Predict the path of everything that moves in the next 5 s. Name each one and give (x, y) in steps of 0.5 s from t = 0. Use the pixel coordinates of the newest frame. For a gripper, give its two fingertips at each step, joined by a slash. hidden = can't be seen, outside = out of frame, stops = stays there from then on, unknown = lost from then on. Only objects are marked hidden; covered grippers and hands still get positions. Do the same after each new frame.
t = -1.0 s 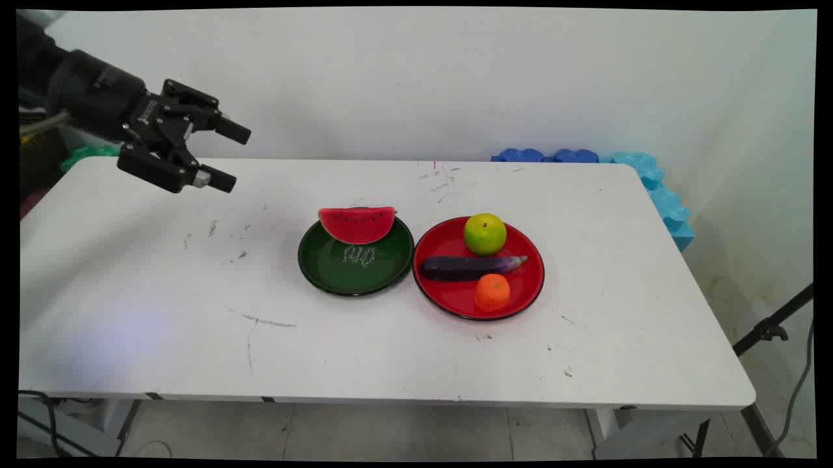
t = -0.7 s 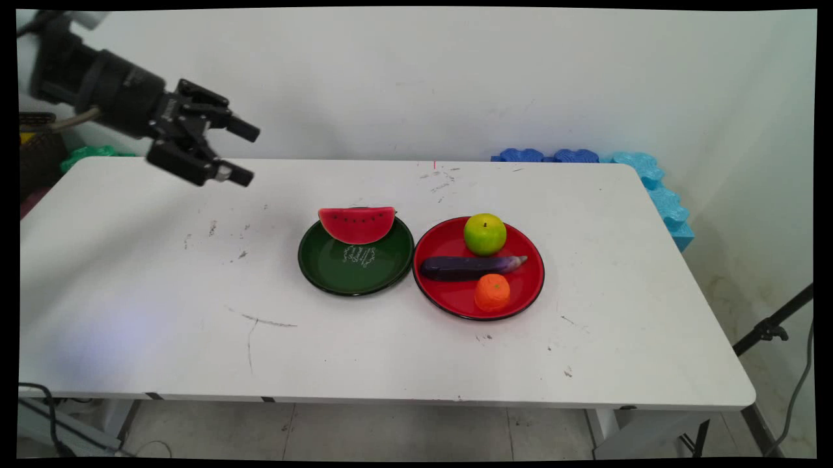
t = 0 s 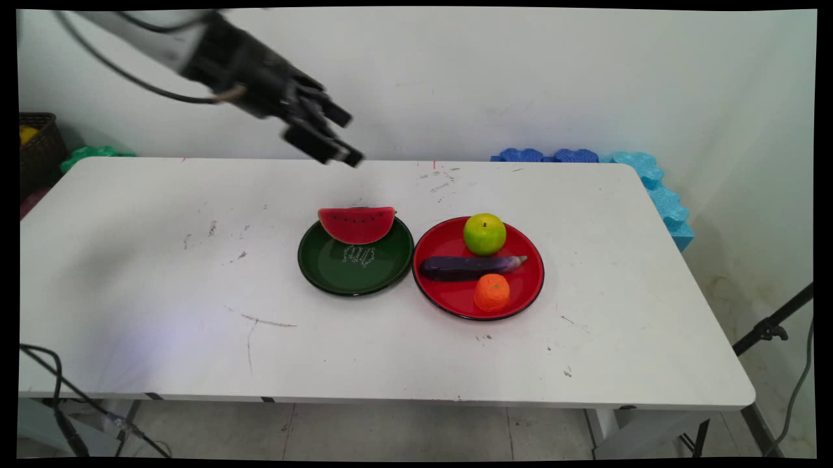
purple eggplant: (470, 268) (470, 268) (470, 268) (470, 268) (470, 268) (473, 266) (481, 253) (484, 241) (465, 258) (433, 297) (411, 331)
black robot gripper: (361, 161)/(350, 121) (420, 208)/(405, 166) (445, 248)/(433, 207) (444, 269)/(444, 230) (447, 277)/(452, 242) (450, 274)/(461, 259) (456, 261)/(468, 245) (455, 250)/(467, 233) (431, 266)/(446, 248) (395, 305)/(415, 286) (372, 336)/(394, 316)

